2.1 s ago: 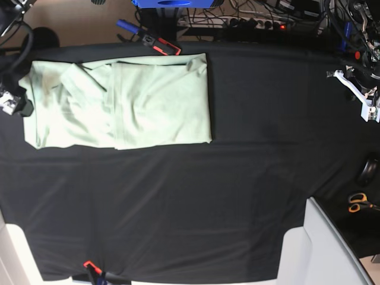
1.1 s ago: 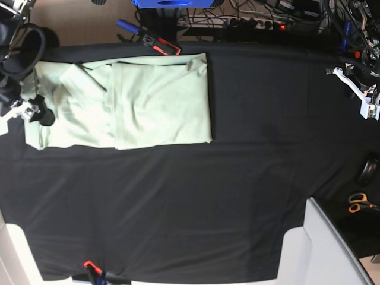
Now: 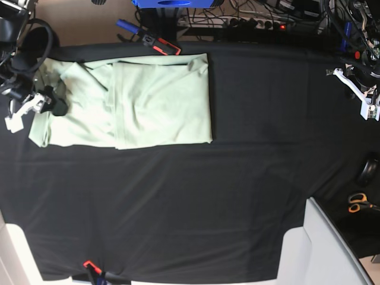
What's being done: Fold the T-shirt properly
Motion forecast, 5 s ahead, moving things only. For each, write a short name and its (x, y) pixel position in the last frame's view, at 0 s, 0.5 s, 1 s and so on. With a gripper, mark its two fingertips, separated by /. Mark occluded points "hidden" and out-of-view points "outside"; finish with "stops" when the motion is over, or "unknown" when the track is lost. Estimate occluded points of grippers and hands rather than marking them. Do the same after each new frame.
pale green T-shirt: (121, 102) (123, 101) (106, 100) (107, 105) (115, 106) (118, 105) (123, 105) (131, 105) (136, 104) (138, 103) (140, 103)
robot's right gripper: (69, 103)/(59, 99) (71, 95)/(70, 95) (48, 102)/(47, 102) (45, 119)/(43, 119) (62, 117)/(61, 117) (83, 119)/(82, 118) (99, 109)/(97, 108) (125, 105)/(123, 105) (141, 107)/(138, 107) (158, 107)/(156, 107) (162, 104)/(160, 104)

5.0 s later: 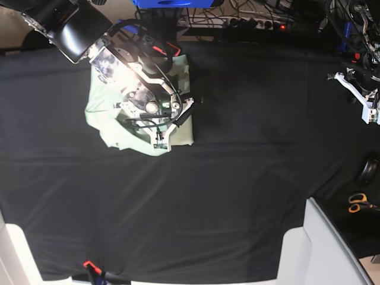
pale green T-shirt: (140, 103) (145, 102) (145, 102) (145, 102) (145, 102) (145, 102) (144, 102) (142, 101) (141, 100) (168, 121) (172, 134)
robot's left gripper: (348, 96)/(348, 96) (348, 96)/(348, 96) (337, 94)/(337, 93) (272, 101)/(253, 101) (246, 100)/(229, 102) (207, 96)/(184, 97) (189, 95)/(164, 94) (173, 100)/(150, 96) (161, 92)/(158, 91) (188, 119)/(186, 118) (195, 139)/(193, 137)
robot's right gripper: (162, 104)/(160, 104) (204, 113)/(176, 114) (128, 131)/(128, 131) (69, 128)/(69, 128) (76, 117)/(76, 117) (76, 109)/(76, 109) (77, 106)/(76, 106) (77, 103)/(76, 103) (77, 104)/(76, 104) (76, 105)/(76, 105) (74, 109)/(74, 109)

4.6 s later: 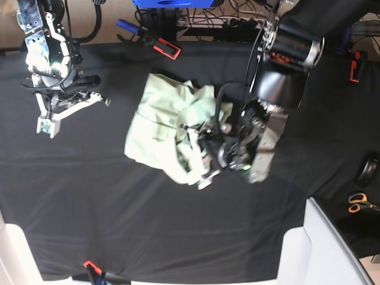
pale green T-shirt: (176, 127) (170, 136) (158, 140) (146, 143) (165, 142) (164, 143) (164, 145) (170, 147) (166, 147) (170, 152) (170, 152)
robot's left gripper: (195, 130)/(192, 129) (190, 145)/(188, 142) (150, 154)/(150, 150) (161, 155)/(162, 152) (185, 158)/(186, 155) (183, 165)/(184, 162) (162, 154)/(163, 150) (181, 161)/(182, 157) (174, 162)/(175, 158) (177, 192)/(182, 161) (178, 231)/(171, 203)
robot's right gripper: (76, 106)/(75, 106) (74, 109)/(74, 109) (74, 107)/(74, 107) (73, 112)/(73, 112) (66, 116)/(66, 116) (66, 121)/(66, 121) (67, 117)/(67, 117) (67, 118)/(67, 118) (67, 118)/(67, 118) (67, 117)/(67, 117) (69, 113)/(69, 113)

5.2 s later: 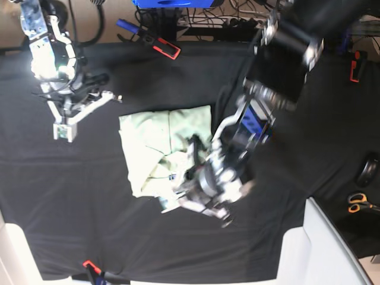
robot's left gripper: (195, 185)/(195, 184) (217, 150)/(217, 150) (242, 167)/(242, 167) (244, 162)/(222, 152) (235, 161)/(214, 155) (224, 159)/(204, 155) (218, 165)/(207, 163) (210, 166)/(209, 166) (209, 177)/(208, 177) (200, 185)/(199, 185) (215, 184)/(203, 181)
robot's right gripper: (88, 109)/(88, 109) (106, 104)/(106, 104) (115, 102)/(115, 102) (116, 100)/(115, 100) stops

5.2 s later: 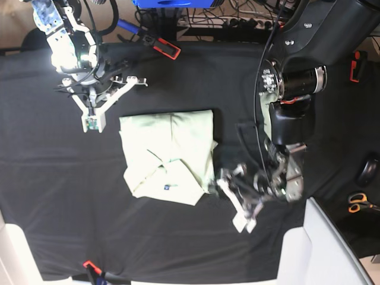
robot's left gripper: (224, 189)/(211, 186) (222, 197)/(222, 197) (257, 144)/(257, 144) (309, 90)/(309, 90) (300, 83)/(300, 83) (300, 84)/(300, 84) (302, 85)/(301, 85) (306, 85)/(306, 85) (306, 85)/(305, 85) (302, 79)/(302, 79) (301, 84)/(301, 84)
robot's right gripper: (115, 98)/(115, 98) (115, 99)/(115, 99) (109, 127)/(109, 127) (128, 157)/(127, 157) (140, 154)/(121, 164) (128, 185)/(110, 182) (129, 174)/(115, 163) (142, 179)/(134, 170) (136, 182)/(134, 180) (144, 189)/(142, 187) (145, 201)/(143, 199)

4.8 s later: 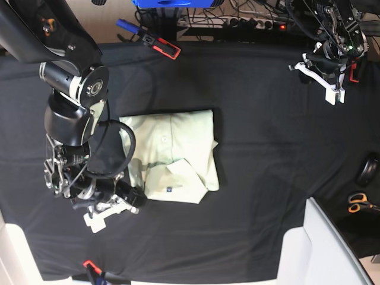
robot's left gripper: (301, 78)/(301, 78) (301, 83)/(301, 83) (301, 87)/(301, 87) (301, 87)/(301, 87) (297, 80)/(297, 80) (297, 80)/(297, 80) (297, 85)/(297, 85) (231, 124)/(231, 124) (186, 139)/(186, 139) (199, 127)/(199, 127) (207, 135)/(207, 135)
robot's right gripper: (144, 200)/(142, 198) (147, 196)/(144, 194) (136, 184)/(124, 175) (139, 184)/(132, 178) (146, 187)/(145, 186) (146, 200)/(145, 200) (152, 204)/(141, 196) (110, 155)/(110, 155) (132, 145)/(132, 145) (143, 139)/(142, 139) (129, 150)/(129, 150)

